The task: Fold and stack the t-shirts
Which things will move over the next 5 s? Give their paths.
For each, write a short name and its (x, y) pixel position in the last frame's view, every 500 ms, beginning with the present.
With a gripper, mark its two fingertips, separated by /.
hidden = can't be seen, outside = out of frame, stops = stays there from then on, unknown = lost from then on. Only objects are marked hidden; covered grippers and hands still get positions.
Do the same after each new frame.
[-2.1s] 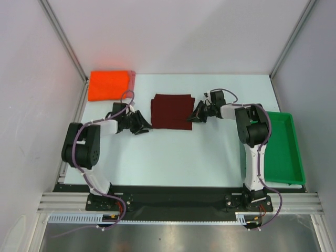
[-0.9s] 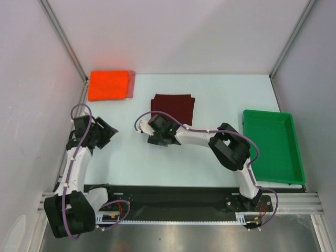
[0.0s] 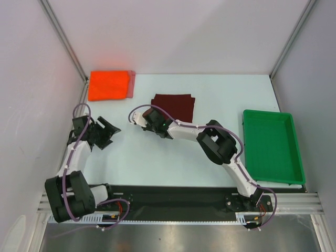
folded maroon t-shirt: (172, 112) (173, 111) (173, 110) (172, 112) (171, 109) (153, 84) (140, 81) (131, 78) (129, 75) (127, 75) (124, 74)
robot's left gripper: (112, 141)/(120, 130) (132, 134)/(139, 121) (154, 121)/(158, 107) (159, 117)/(164, 106) (161, 106)/(161, 106) (151, 75)/(151, 75) (134, 75)/(135, 75) (126, 71)/(127, 71) (125, 68)/(126, 68) (122, 68)/(122, 67) (119, 66)/(119, 66)
robot's right gripper: (156, 125)/(157, 122) (160, 123)/(160, 121) (159, 121)/(160, 119) (159, 117)/(159, 115) (162, 122)/(171, 111) (195, 123)/(210, 116) (198, 134)/(213, 127) (196, 138)/(211, 131) (196, 139)/(210, 132) (193, 138)/(207, 132) (192, 138)/(206, 132)

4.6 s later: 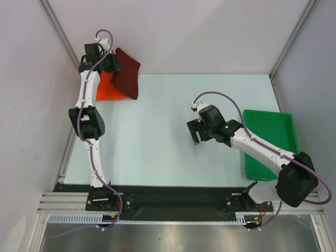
folded maroon t-shirt: (127, 75) (124, 74) (122, 73) (118, 72) (115, 75) (111, 79) (110, 80) stops
robot's left gripper: (122, 67)/(122, 67) (118, 66)/(118, 66) (116, 66)/(116, 66) (112, 65)/(112, 65) (107, 70)/(107, 70) (100, 78)/(100, 77) (94, 79)/(97, 78) (89, 67)/(94, 65) (93, 90)/(93, 90) (94, 91)/(94, 91) (140, 104)/(145, 103)
robot's right gripper: (193, 138)/(207, 132) (192, 138)/(206, 132) (192, 138)/(206, 132) (190, 137)/(204, 131) (186, 136)/(199, 130) (181, 136)/(194, 129) (181, 137)/(195, 130) (180, 136)/(195, 128) (182, 138)/(196, 130) (182, 135)/(198, 128) (192, 127)/(206, 130)

